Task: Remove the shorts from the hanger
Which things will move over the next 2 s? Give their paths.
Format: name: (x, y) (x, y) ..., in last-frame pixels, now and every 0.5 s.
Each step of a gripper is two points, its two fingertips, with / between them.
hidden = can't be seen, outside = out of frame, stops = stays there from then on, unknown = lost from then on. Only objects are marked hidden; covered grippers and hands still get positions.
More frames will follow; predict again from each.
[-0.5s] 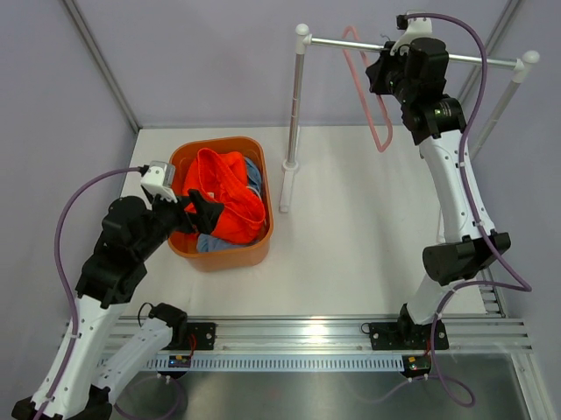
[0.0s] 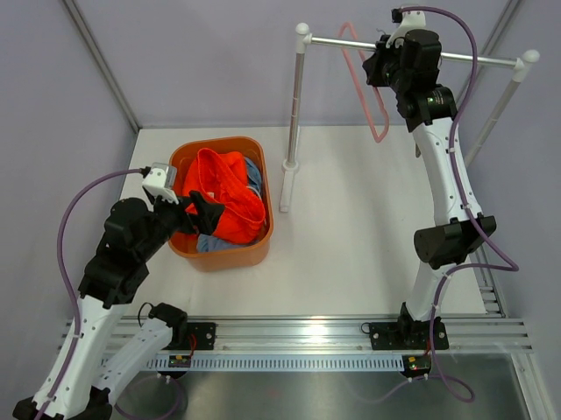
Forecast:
pink hanger: (366, 83) (362, 88) (368, 92) stops
robot's right gripper: (367, 65)/(367, 65) (365, 71)/(365, 71) (359, 70)/(381, 70) (375, 94)/(409, 99) (396, 172)/(427, 174)

